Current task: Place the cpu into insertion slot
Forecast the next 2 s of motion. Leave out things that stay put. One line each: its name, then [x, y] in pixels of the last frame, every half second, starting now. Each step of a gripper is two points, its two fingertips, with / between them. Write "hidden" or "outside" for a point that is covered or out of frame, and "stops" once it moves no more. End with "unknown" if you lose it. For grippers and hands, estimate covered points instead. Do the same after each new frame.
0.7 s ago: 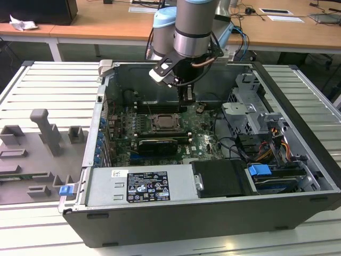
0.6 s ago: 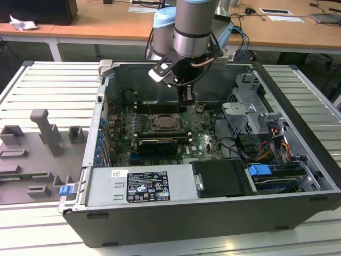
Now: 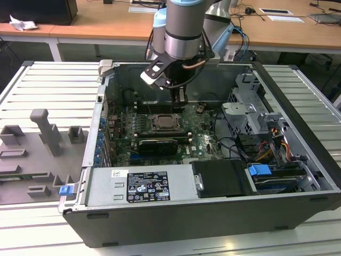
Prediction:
gripper: [175, 114]/[175, 114] [172, 114]/[172, 114] [168, 114]/[168, 114] [164, 115]/[164, 114] [164, 115]/[163, 114]

